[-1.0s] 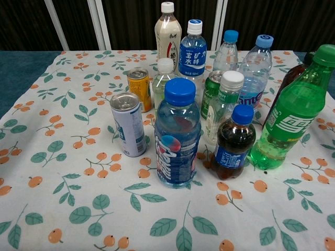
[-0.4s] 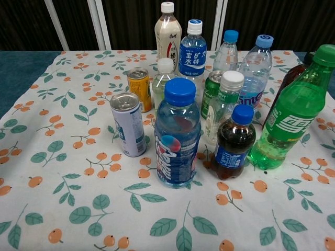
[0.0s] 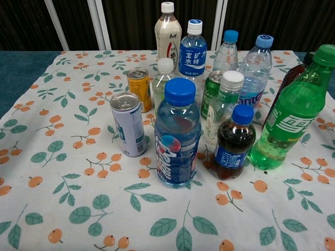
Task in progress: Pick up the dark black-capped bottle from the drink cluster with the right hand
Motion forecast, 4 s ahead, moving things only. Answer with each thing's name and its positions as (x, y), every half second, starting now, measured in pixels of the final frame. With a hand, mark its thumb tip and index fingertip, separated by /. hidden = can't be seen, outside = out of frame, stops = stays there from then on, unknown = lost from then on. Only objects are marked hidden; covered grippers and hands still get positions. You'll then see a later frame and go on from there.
dark black-capped bottle: (288, 98) (288, 98) (288, 98) (288, 98) (288, 98) (288, 98) (288, 98) (293, 98) (315, 72)
black robot hand: outside outside outside (329, 95)/(316, 83) (316, 94)/(296, 76) (307, 96)/(280, 77) (303, 100)/(269, 84) (298, 101)/(271, 96) (319, 76)/(292, 67)

